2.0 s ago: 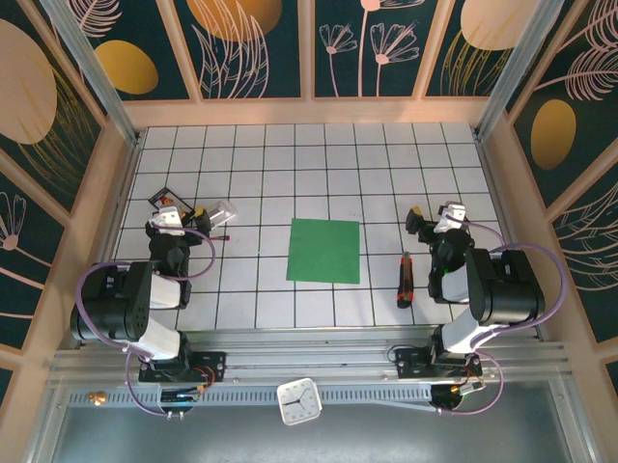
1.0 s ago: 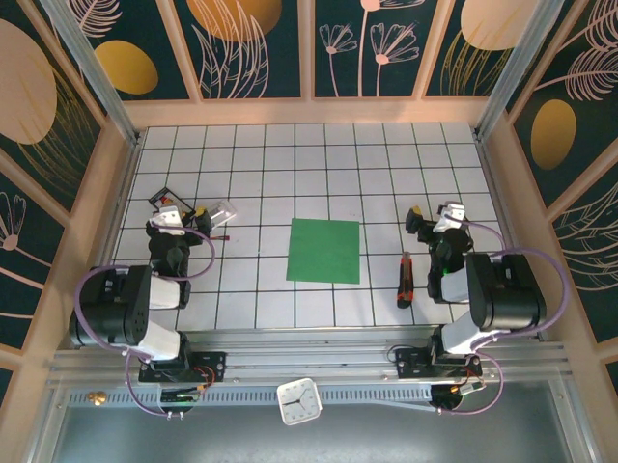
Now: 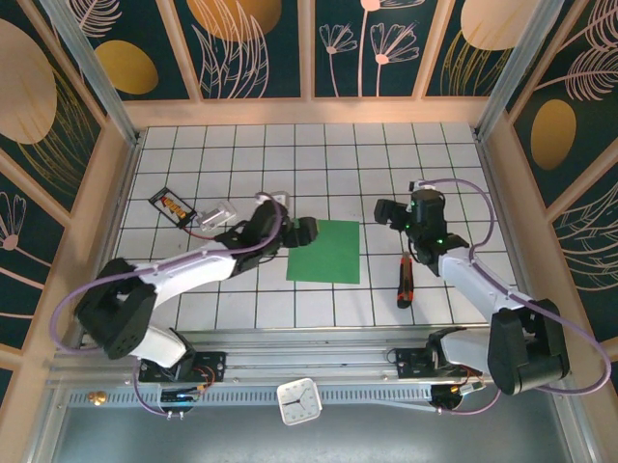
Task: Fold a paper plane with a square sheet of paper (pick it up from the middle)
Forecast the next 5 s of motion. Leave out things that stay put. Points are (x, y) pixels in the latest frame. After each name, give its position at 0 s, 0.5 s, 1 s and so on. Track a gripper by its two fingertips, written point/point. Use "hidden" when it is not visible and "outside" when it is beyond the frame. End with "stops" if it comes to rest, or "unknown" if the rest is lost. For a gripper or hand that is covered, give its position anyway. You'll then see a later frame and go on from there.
robot's left gripper: (281, 226)/(310, 224) (310, 239)/(337, 241) (305, 240)/(333, 246) (292, 214)/(322, 223) (298, 225)/(329, 230) (300, 231)/(330, 238) (300, 232)/(331, 239) (300, 238)/(331, 245) (302, 239)/(332, 246) (305, 239)/(329, 244) (329, 230)/(340, 230)
robot's right gripper: (383, 205)/(414, 211) (395, 208)/(424, 218) stops

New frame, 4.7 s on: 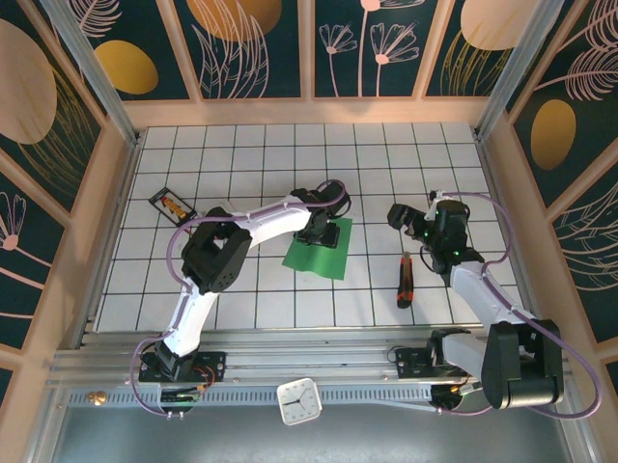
green square paper sheet: (319, 245) (326, 241) (324, 249) (314, 255) (312, 254) (310, 255) stops
robot's left gripper: (311, 239)/(329, 243) (340, 221)/(349, 220) (317, 246)/(323, 243) (305, 253)/(312, 250) (303, 252)/(311, 249) (297, 254)/(311, 250) (293, 253)/(308, 249) (291, 252)/(303, 248) stops
robot's right gripper: (394, 210)/(421, 220) (393, 211)/(419, 221) (361, 224)/(382, 228) (332, 238)/(345, 240) (325, 240)/(330, 241) (323, 243)/(327, 244) (322, 242)/(326, 243) (320, 240)/(324, 241) (316, 241)/(320, 243) (317, 239)/(320, 240) (322, 238)/(323, 238)

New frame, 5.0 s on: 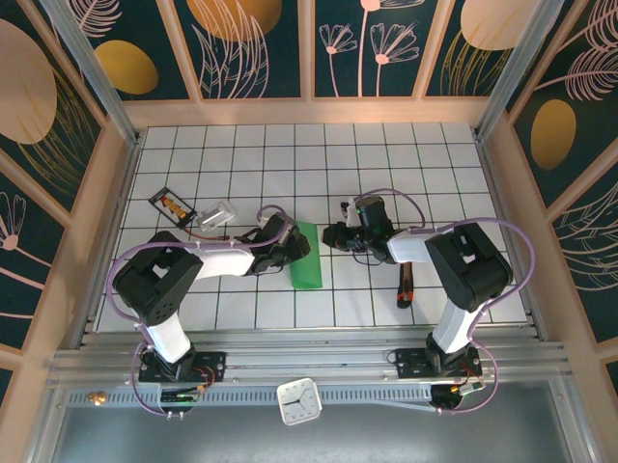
robot's right gripper: (322, 238)/(323, 238) (321, 241)/(322, 241) (321, 242)/(322, 243) (320, 246)/(320, 246) (319, 248)/(319, 249) (316, 251)/(316, 252) stops

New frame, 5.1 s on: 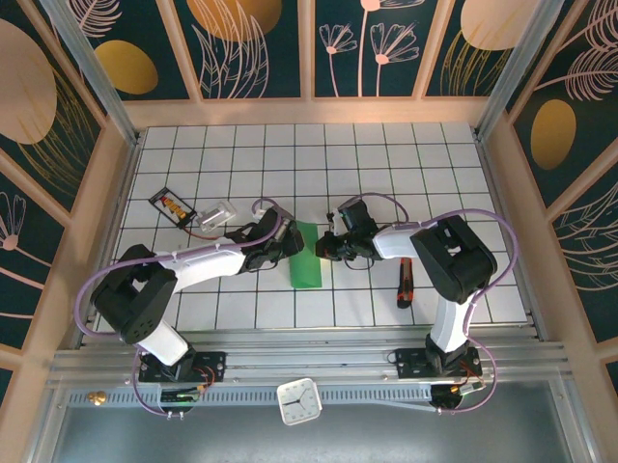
robot's left gripper: (286, 244)/(297, 240) (300, 239)/(304, 238) (297, 246)/(299, 246) (292, 249)/(297, 247) (290, 259)/(292, 258) (288, 263)/(291, 262) (288, 273)/(289, 273) (290, 271)/(290, 270) (287, 279)/(287, 279) (303, 241)/(304, 240) (295, 240)/(296, 240)

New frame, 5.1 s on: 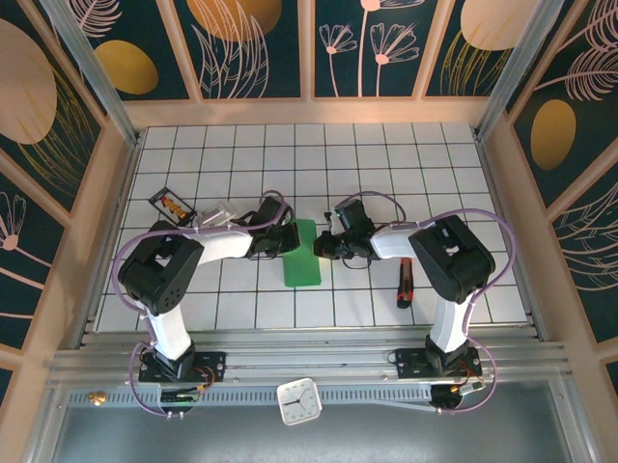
robot's left gripper: (295, 242)/(295, 241) (295, 234)/(298, 233) (291, 235)/(292, 235) (292, 225)/(295, 224) (287, 232)/(287, 232) (287, 232)/(291, 231) (286, 245)/(287, 245) (285, 239)/(289, 237) (290, 228)/(291, 228) (286, 230)/(286, 229) (278, 230)/(284, 228)

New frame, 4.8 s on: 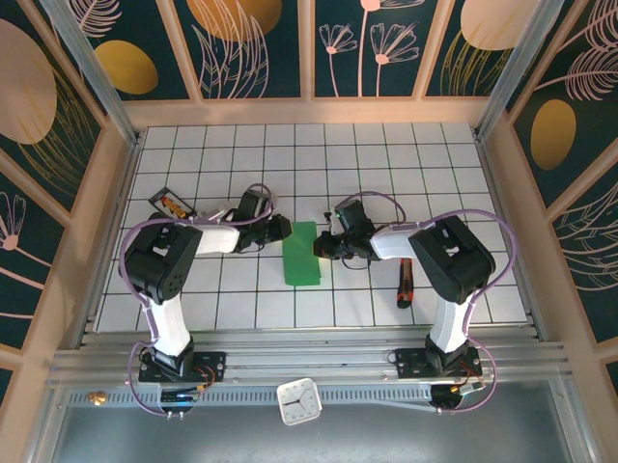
robot's left gripper: (284, 230)/(288, 228) (275, 244)/(277, 243) (289, 261)/(289, 261) (288, 270)/(288, 270) (290, 261)/(291, 260) stops
robot's right gripper: (315, 252)/(316, 252) (315, 251)/(316, 251) (315, 251)/(316, 252) (315, 251)/(316, 251) (315, 251)/(316, 251) (315, 251)/(316, 251) (315, 251)/(316, 251) (317, 248)/(320, 249) (303, 230)/(305, 230) (287, 240)/(288, 240) (284, 245)/(285, 245)

